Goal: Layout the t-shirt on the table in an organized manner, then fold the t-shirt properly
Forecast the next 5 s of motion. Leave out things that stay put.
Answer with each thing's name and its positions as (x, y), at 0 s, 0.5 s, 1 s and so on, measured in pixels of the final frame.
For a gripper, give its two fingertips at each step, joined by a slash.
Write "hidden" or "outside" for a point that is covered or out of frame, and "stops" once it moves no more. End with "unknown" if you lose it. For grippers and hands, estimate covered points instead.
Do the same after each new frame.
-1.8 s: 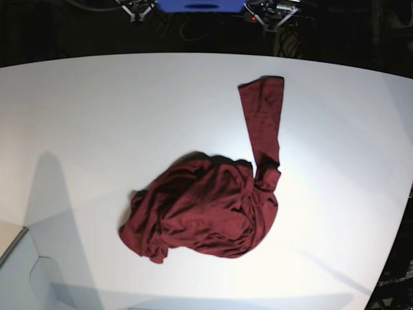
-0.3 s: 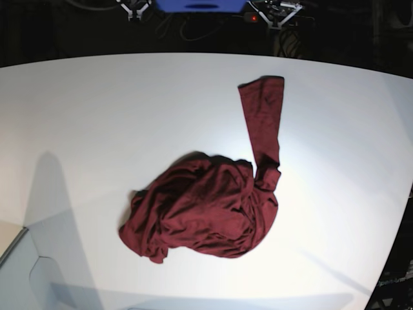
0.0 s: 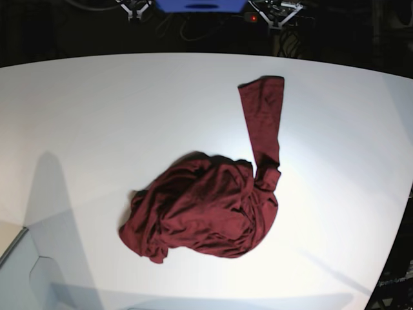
dark red long-sleeved t-shirt: (214, 192) (214, 192) (214, 192) (214, 192) (214, 192) (214, 192) (214, 192) (214, 192) (214, 192) (220, 195) (229, 198)
robot's left gripper: (268, 11)/(268, 11) (268, 11)/(268, 11) (268, 11)/(268, 11) (271, 4)/(271, 4) outside (285, 21)/(285, 21) (271, 71)/(271, 71) (285, 115)/(257, 112) (283, 136)/(256, 133) (315, 137)/(314, 137) (403, 168)/(402, 169)
robot's right gripper: outside outside outside outside outside (112, 14)/(112, 14) (110, 53)/(109, 53) (120, 107)/(111, 108) (143, 117)/(131, 119) (143, 121)/(131, 123) (157, 126)/(144, 129)

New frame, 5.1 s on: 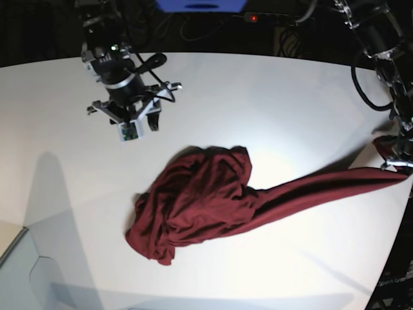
dark red long-sleeved t-shirt: (230, 199) (234, 197) (236, 196) (236, 196) (255, 193) (299, 188) (309, 186) (314, 185) (314, 185) (310, 185) (290, 191)
robot's left gripper: (409, 173)/(408, 174) outside/(394, 202) (274, 200)/(244, 206) (262, 199)/(234, 203) (288, 218)/(286, 218) (364, 225)/(362, 225) (387, 174)/(385, 175) (388, 153)/(387, 154) (387, 151)/(386, 152) (389, 151)/(388, 152) (395, 169)/(394, 170)
robot's right gripper: (156, 130)/(144, 133) (162, 127)/(137, 133) (150, 114)/(122, 122) (138, 104)/(110, 111) (128, 116)/(100, 122) (134, 159)/(105, 164) (232, 149)/(207, 164) (254, 148)/(233, 161) (271, 155)/(250, 167) (229, 177)/(227, 178) (121, 254)/(119, 254)

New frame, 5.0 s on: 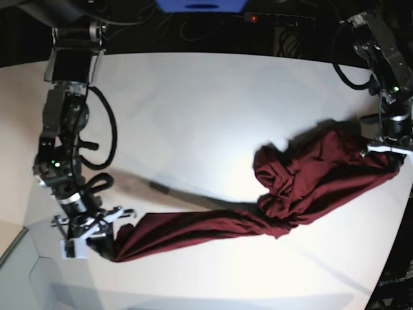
dark red long-sleeved t-shirt: (290, 191) (268, 187) (257, 179) (252, 169) (248, 159) (246, 155) (246, 155) (246, 155) (252, 163) (254, 192) (243, 195)
robot's left gripper: (395, 169)/(394, 170) (401, 175)/(399, 176) (377, 162)/(375, 163) (361, 135)/(354, 138) (377, 163)/(360, 170) (360, 195)/(346, 203) (336, 202)/(322, 210) (321, 199)/(312, 201) (321, 245)/(319, 245) outside (299, 293)/(298, 293)
robot's right gripper: (121, 254)/(119, 254) (20, 259)/(19, 259) outside (14, 154)/(12, 152) outside (107, 205)/(84, 204) (182, 209)/(160, 213) (203, 201)/(181, 207) (229, 197)/(208, 204) (207, 207)/(185, 215) (154, 218)/(133, 221)

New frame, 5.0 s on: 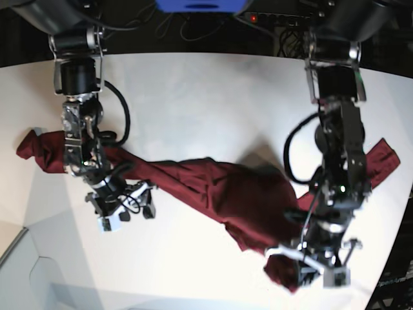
dark red long-sleeved t-shirt: (243, 195) (251, 184) (255, 180) stops
robot's left gripper: (299, 293)/(298, 293) (334, 173)/(332, 173) (343, 149)/(318, 154) (334, 166)/(315, 171) (326, 160)/(317, 164) (328, 188)/(328, 188) (326, 163)/(325, 163) (326, 145)/(326, 145) (326, 141)/(326, 141) (339, 150)/(339, 150) (339, 150)/(339, 150)
robot's right gripper: (154, 218)/(133, 221) (165, 209)/(144, 211) (170, 202)/(149, 205) (169, 198)/(148, 201) (165, 198)/(144, 201) (194, 207)/(173, 214) (263, 210)/(240, 228) (261, 204)/(242, 215) (256, 209)/(254, 210) (226, 260)/(224, 261) (257, 211)/(239, 218)

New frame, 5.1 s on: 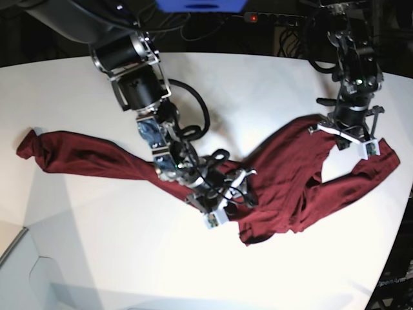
dark red long-sleeved t-shirt: (255, 180) (255, 180) (255, 180) (255, 180) (255, 180) (253, 170) (243, 157) (243, 157) (243, 157) (243, 157) (235, 167)
robot's left gripper: (339, 150)/(339, 150) (339, 149)/(339, 149) (339, 149)/(339, 149) (339, 151)/(339, 151) (334, 158)/(334, 159) (339, 163)/(339, 163) (344, 164)/(344, 164) (356, 158)/(356, 158) stops
robot's right gripper: (257, 207)/(239, 214) (251, 202)/(238, 206) (248, 192)/(246, 193) (198, 235)/(197, 236) (205, 176)/(192, 178) (223, 108)/(213, 115) (194, 143)/(183, 152) (232, 194)/(213, 203) (239, 181)/(220, 188) (235, 177)/(233, 178) (224, 213)/(222, 214)

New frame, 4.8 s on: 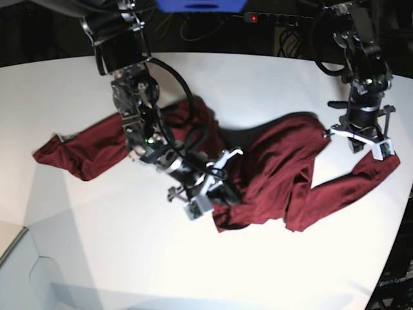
dark red long-sleeved t-shirt: (237, 163) (231, 172) (228, 183) (252, 216) (231, 244) (207, 202) (207, 202) (207, 202) (213, 198) (240, 179) (260, 167)
robot's left gripper: (353, 153)/(353, 153) (354, 158)/(354, 158) (332, 188)/(332, 188) (342, 165)/(330, 168) (372, 158)/(361, 162) (348, 165)/(335, 169) (285, 177)/(271, 177) (233, 192)/(221, 193) (213, 192)/(210, 192) (271, 208)/(269, 208) (279, 219)/(275, 219)
robot's right gripper: (236, 201)/(233, 202) (219, 221)/(216, 223) (220, 251)/(218, 252) outside outside (66, 215)/(65, 214) (50, 191)/(36, 177) (81, 140)/(64, 129) (92, 116)/(75, 106) (106, 122)/(87, 115) (142, 131)/(121, 128)

